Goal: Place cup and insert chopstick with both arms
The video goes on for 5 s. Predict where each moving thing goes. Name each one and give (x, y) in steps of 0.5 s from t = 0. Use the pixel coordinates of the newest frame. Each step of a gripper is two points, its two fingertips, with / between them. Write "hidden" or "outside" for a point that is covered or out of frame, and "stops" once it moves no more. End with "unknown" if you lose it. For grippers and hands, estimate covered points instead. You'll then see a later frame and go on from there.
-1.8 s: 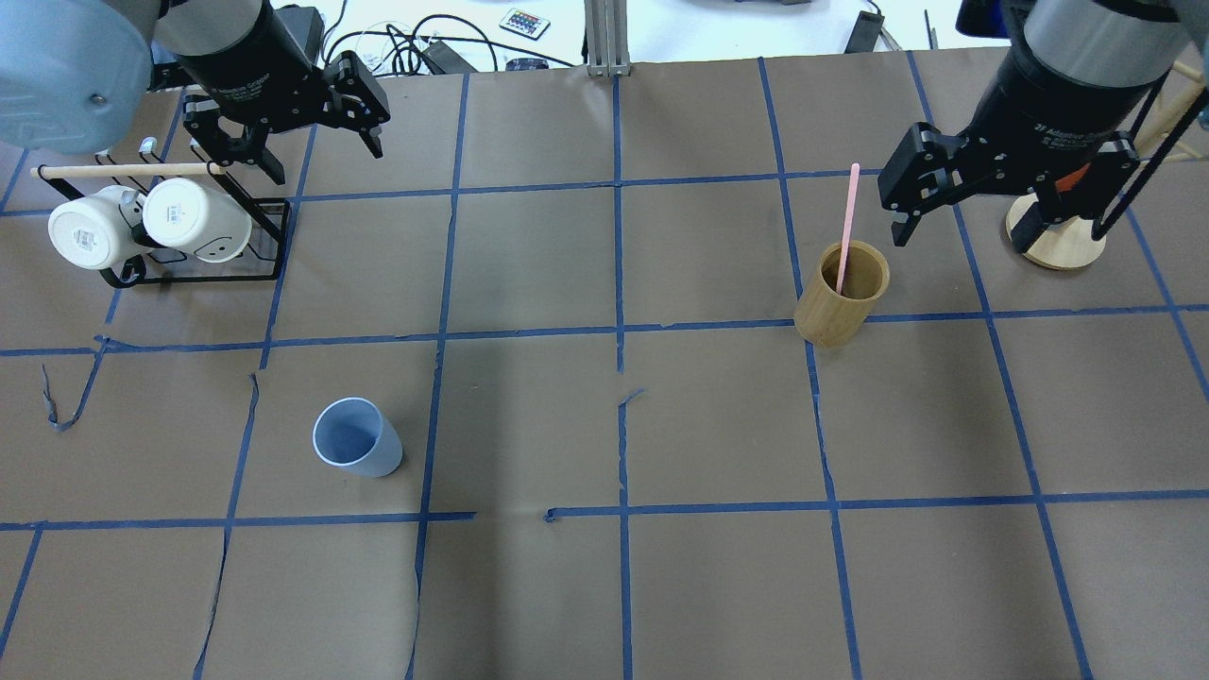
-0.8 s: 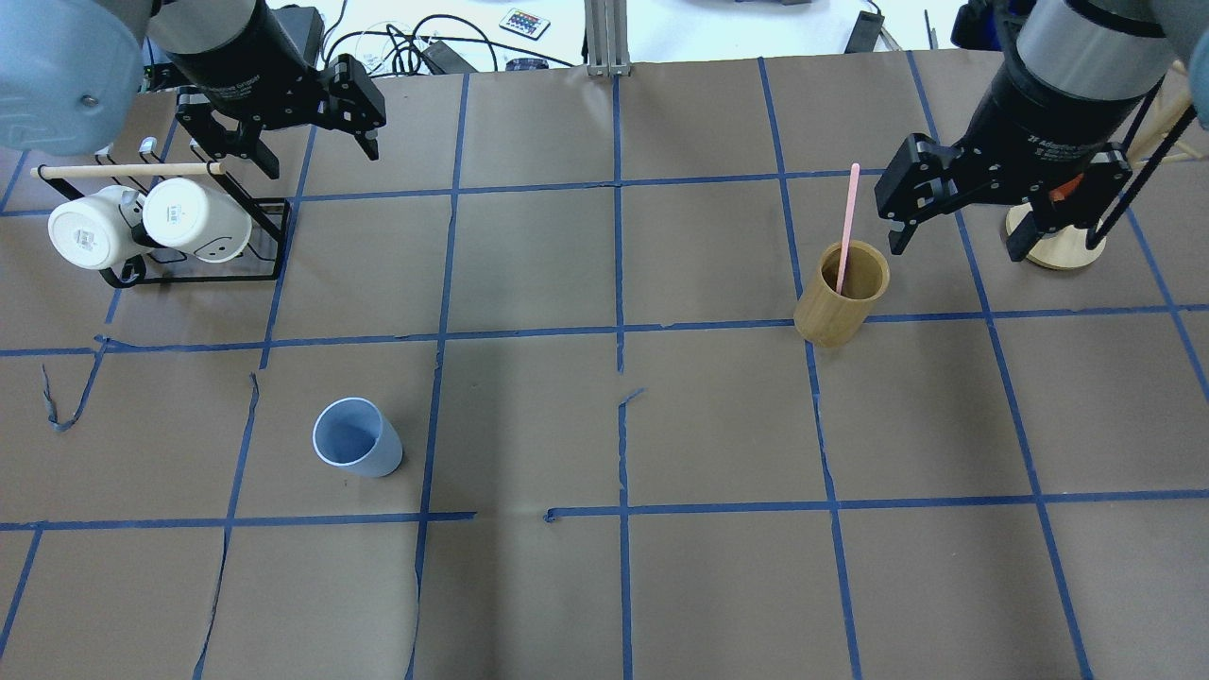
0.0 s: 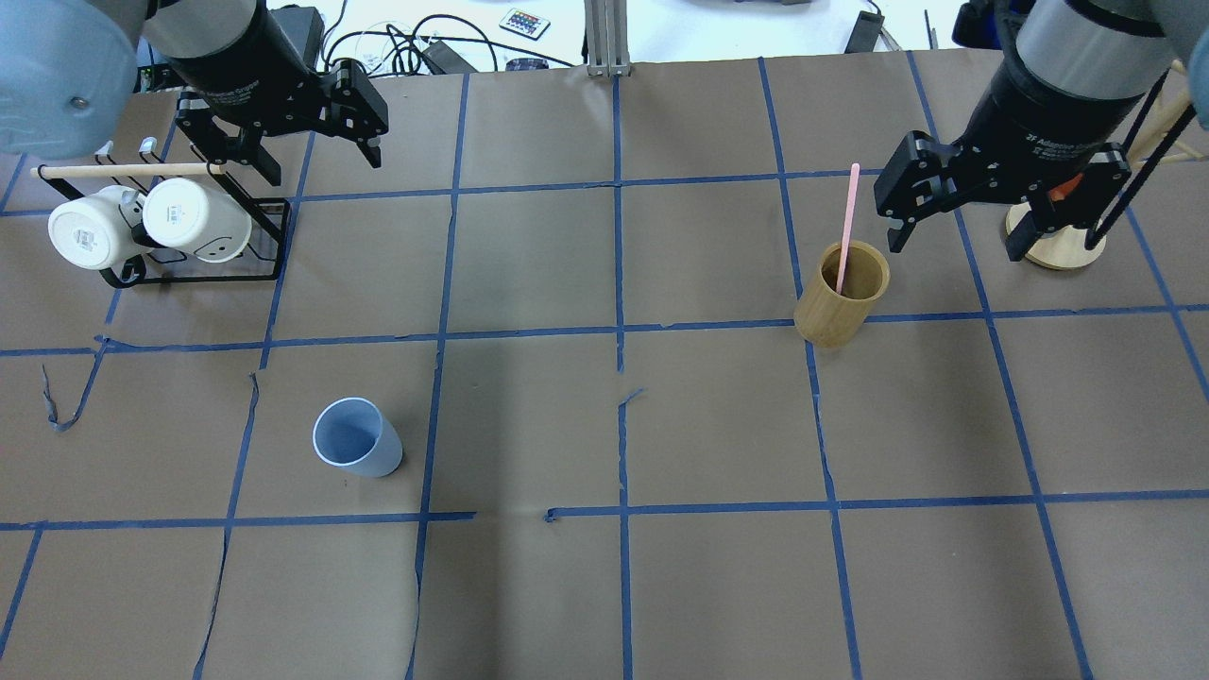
pink chopstick: (844, 244) (844, 244) (844, 244) (844, 244) (844, 244) (844, 244) (844, 244) (844, 244) (844, 244) (845, 232) (854, 216)
robot's left gripper: (281, 177)/(373, 159) (278, 178)/(370, 160) (270, 184)/(364, 168) (265, 202)/(360, 192) (273, 311)/(358, 310) (259, 390)/(336, 397) (263, 430)/(335, 437) (259, 424)/(330, 429) (275, 430)/(338, 433) (299, 443)/(337, 443) (320, 440)/(324, 440)
robot's right gripper: (896, 244)/(1005, 252) (896, 245)/(1004, 253) (895, 245)/(1003, 253) (893, 239)/(1000, 248) (879, 187)/(978, 194) (856, 190)/(941, 195) (843, 186)/(919, 190) (837, 182)/(886, 185) (839, 180)/(869, 183) (853, 164)/(863, 165) (861, 142)/(868, 142)

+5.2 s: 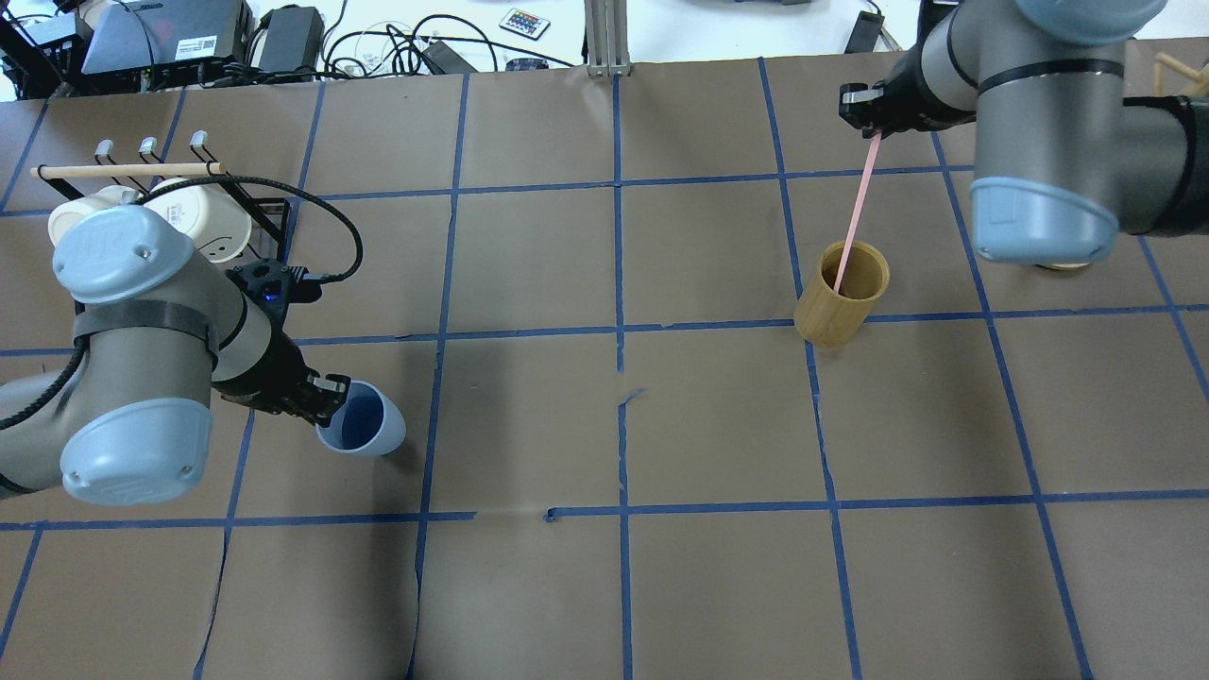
light blue cup: (361, 419) (473, 342) (570, 311) (602, 306) stops
pink chopstick: (858, 210) (900, 162) (918, 161) (920, 162) (920, 162) (910, 162) (869, 160) (740, 156) (638, 169) (614, 197) (601, 210)
robot's left gripper: (324, 418)/(327, 418) (434, 346)/(437, 346) (534, 314)/(537, 313) (570, 308)/(573, 308) (549, 284)/(591, 279) (416, 203)/(495, 200) (263, 224)/(351, 216) (236, 218)/(328, 209) (273, 219)/(365, 208) (275, 218)/(369, 208) (260, 215)/(357, 205)
robot's right gripper: (871, 128)/(879, 128) (916, 59)/(926, 59) (933, 54)/(942, 54) (934, 56)/(944, 56) (934, 56)/(943, 56) (931, 55)/(941, 56) (881, 50)/(890, 50) (733, 42)/(742, 42) (629, 74)/(638, 73) (605, 107)/(614, 106) (597, 109)/(606, 109)

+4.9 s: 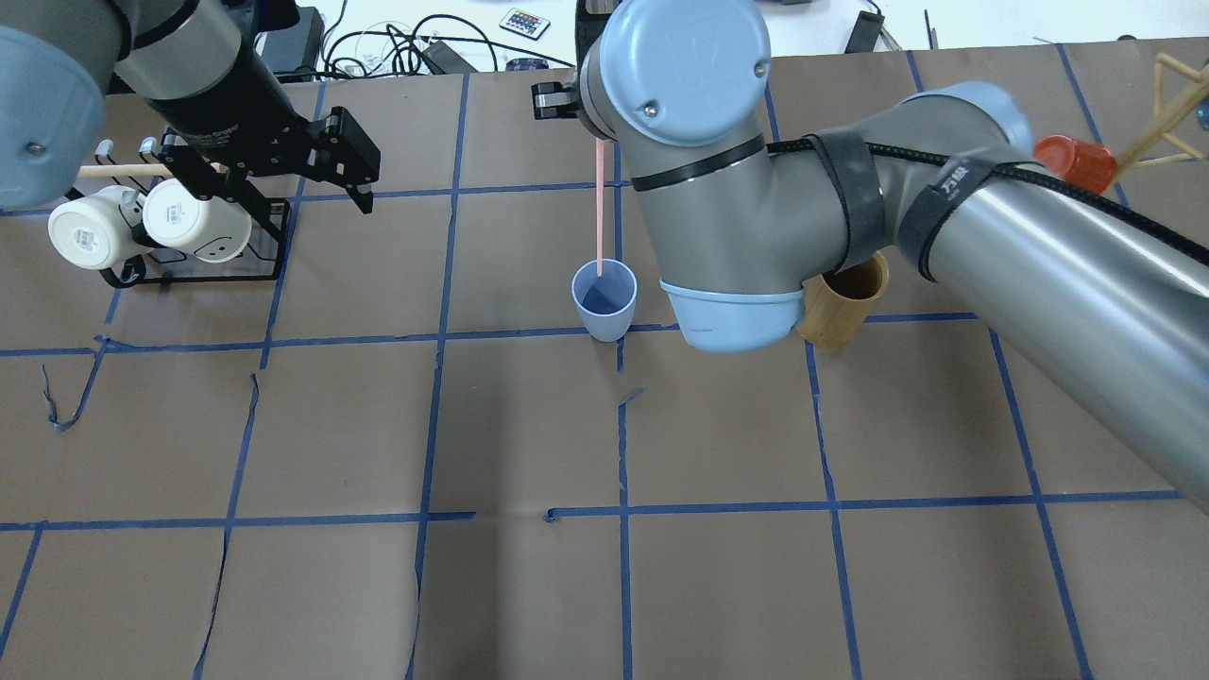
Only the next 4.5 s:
pink chopstick: (601, 208) (603, 222) (606, 236) (608, 250) stops
robot's left gripper: (265, 215)/(361, 205) (198, 204)/(304, 201) (225, 207)/(326, 198) (229, 204)/(327, 189) (223, 202)/(322, 180) (229, 218)/(326, 194) (225, 211)/(322, 186) (226, 214)/(323, 189) (224, 212)/(322, 187) (236, 208)/(331, 181)
robot's right gripper: (596, 105)/(605, 105) (606, 132)/(615, 131) (586, 125)/(633, 122) (596, 77)/(690, 73) (753, 144)/(854, 135) (829, 215)/(937, 207) (815, 228)/(918, 224) (816, 230)/(920, 227) (834, 221)/(938, 220) (859, 219)/(964, 221)

